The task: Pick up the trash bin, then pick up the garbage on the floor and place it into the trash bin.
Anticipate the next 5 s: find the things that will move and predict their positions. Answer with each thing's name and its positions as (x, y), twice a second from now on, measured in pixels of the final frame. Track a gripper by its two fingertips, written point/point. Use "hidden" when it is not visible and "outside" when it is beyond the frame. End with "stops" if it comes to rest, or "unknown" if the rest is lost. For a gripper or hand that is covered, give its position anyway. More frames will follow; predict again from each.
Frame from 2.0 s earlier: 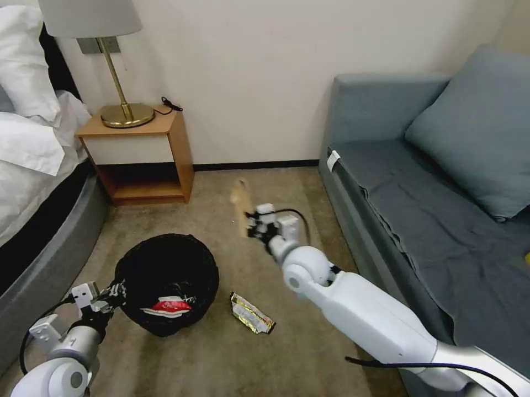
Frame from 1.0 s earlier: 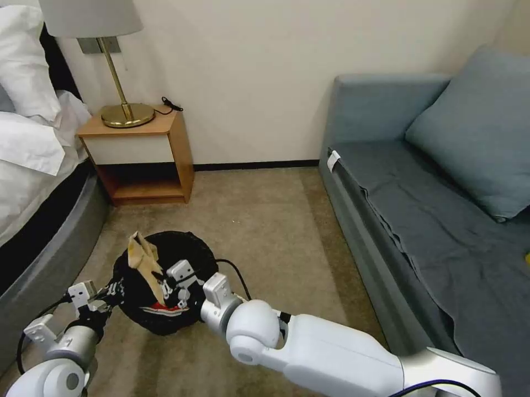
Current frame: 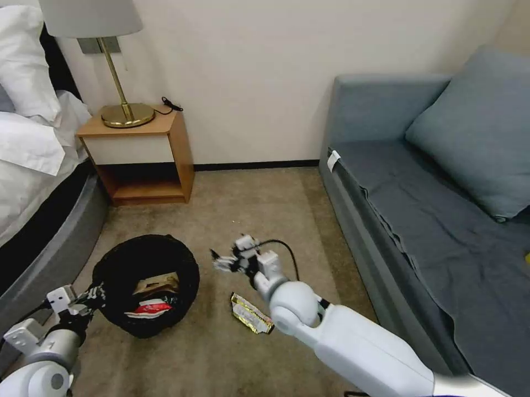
robot's right gripper: (245, 238)/(215, 253) (267, 293)/(239, 307) (276, 322)/(249, 332) (277, 317)/(253, 331) (276, 323)/(252, 339) (271, 326)/(247, 342) (270, 326)/(252, 338) (264, 330)/(259, 333) (261, 326)/(261, 326) (267, 312)/(265, 313) (275, 316)/(260, 323)

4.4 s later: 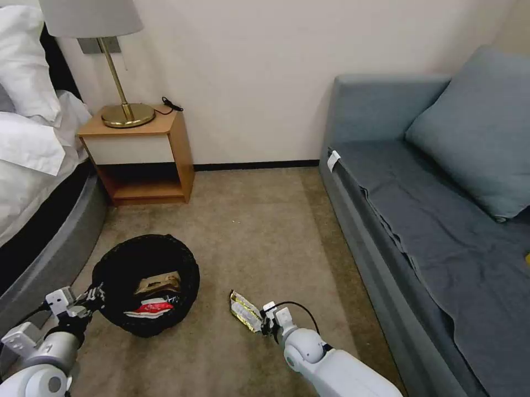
trash bin with black liner: (146, 285) (147, 285) (149, 285) (150, 285) (150, 286) (150, 286) (151, 285) (156, 285) (167, 286) (176, 287) (179, 288)
brown paper bag: (157, 284) (159, 284) (160, 284) (161, 285) (161, 285) (161, 285) (162, 285) (167, 285) (178, 286) (187, 287) (189, 288)
gold and silver foil wrapper: (249, 313) (249, 313) (248, 313) (247, 313) (247, 313) (242, 311) (241, 303) (248, 259) (237, 209) (192, 222) (164, 257)
red and white wrapper: (150, 309) (151, 309) (153, 309) (154, 309) (155, 309) (155, 309) (155, 309) (160, 308) (170, 309) (180, 310) (183, 310)
robot's left gripper: (102, 280)/(104, 279) (103, 280)/(105, 279) (106, 279)/(108, 278) (107, 280)/(109, 280) (107, 281)/(109, 280) (107, 281)/(109, 280) (107, 280)/(109, 279) (112, 279)/(113, 279) (125, 279)/(127, 278) (135, 280)/(137, 279) (138, 281)/(140, 280)
robot's right gripper: (265, 315)/(265, 315) (275, 315)/(262, 321) (276, 308)/(252, 319) (271, 315)/(247, 329) (267, 318)/(243, 333) (260, 322)/(248, 329) (255, 323)/(255, 323) (259, 285)/(259, 285) (262, 216)/(262, 216) (214, 244)/(214, 244) (185, 275)/(185, 275)

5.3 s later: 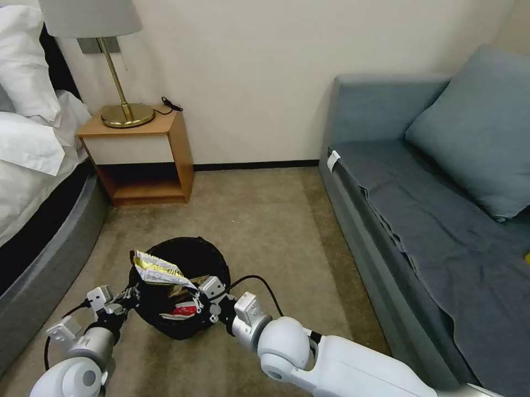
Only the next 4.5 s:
trash bin with black liner: (180, 288) (180, 288) (181, 291) (187, 297) (191, 302) (191, 307) stops
brown paper bag: (190, 288) (190, 288) (192, 293) (198, 299) (202, 304) (202, 308) stops
gold and silver foil wrapper: (161, 270) (183, 294) (191, 306) (196, 312) (200, 316) (200, 320) stops
red and white wrapper: (183, 310) (183, 311) (185, 313) (190, 317) (194, 321) (195, 325) stops
robot's left gripper: (139, 281)/(140, 280) (139, 281)/(140, 280) (139, 284)/(140, 283) (146, 293)/(147, 292) (151, 297)/(152, 296) (149, 302)/(156, 297) (124, 299)/(152, 288) (128, 284)/(167, 280) (130, 288)/(173, 281) (136, 290)/(179, 283)
robot's right gripper: (188, 286)/(188, 286) (195, 281)/(182, 293) (209, 260)/(178, 286) (268, 226)/(234, 247) (331, 228)/(292, 241) (354, 236)/(312, 247) (366, 248)/(321, 256) (384, 259)/(337, 261) (394, 262)/(345, 261) (398, 259)/(350, 258)

